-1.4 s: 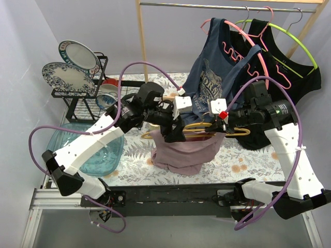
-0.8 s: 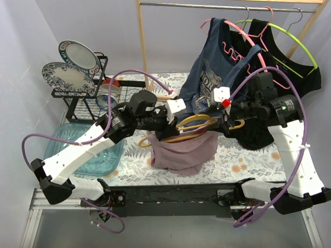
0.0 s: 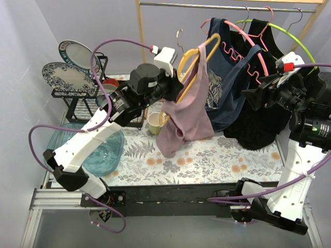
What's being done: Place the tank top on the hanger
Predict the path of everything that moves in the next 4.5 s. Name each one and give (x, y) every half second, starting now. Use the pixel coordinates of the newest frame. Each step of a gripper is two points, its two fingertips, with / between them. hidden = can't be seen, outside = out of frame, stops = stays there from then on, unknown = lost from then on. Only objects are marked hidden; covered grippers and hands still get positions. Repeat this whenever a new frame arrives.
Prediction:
pink tank top: (187, 107) (188, 92) (187, 90) (187, 87) (186, 81) (185, 78) (184, 82) (183, 85) stops
yellow hanger: (189, 75) (186, 60) (186, 56) (187, 49) (186, 45) (184, 41) (182, 47) (180, 49) stops
robot's left gripper: (182, 85)/(183, 85) (180, 69)/(182, 69) (183, 64)/(184, 64) (183, 57)/(185, 57) (183, 53)/(185, 53) (181, 49)/(182, 48) (176, 49)/(188, 48) (167, 45)/(188, 43) (143, 68)/(163, 71) (103, 85)/(125, 90)
robot's right gripper: (243, 90)/(259, 78) (242, 92)/(257, 82) (240, 94)/(254, 84) (238, 96)/(252, 86) (237, 97)/(250, 87) (237, 98)/(250, 88) (236, 100)/(248, 90) (237, 102)/(250, 92) (248, 103)/(272, 94) (263, 92)/(291, 88)

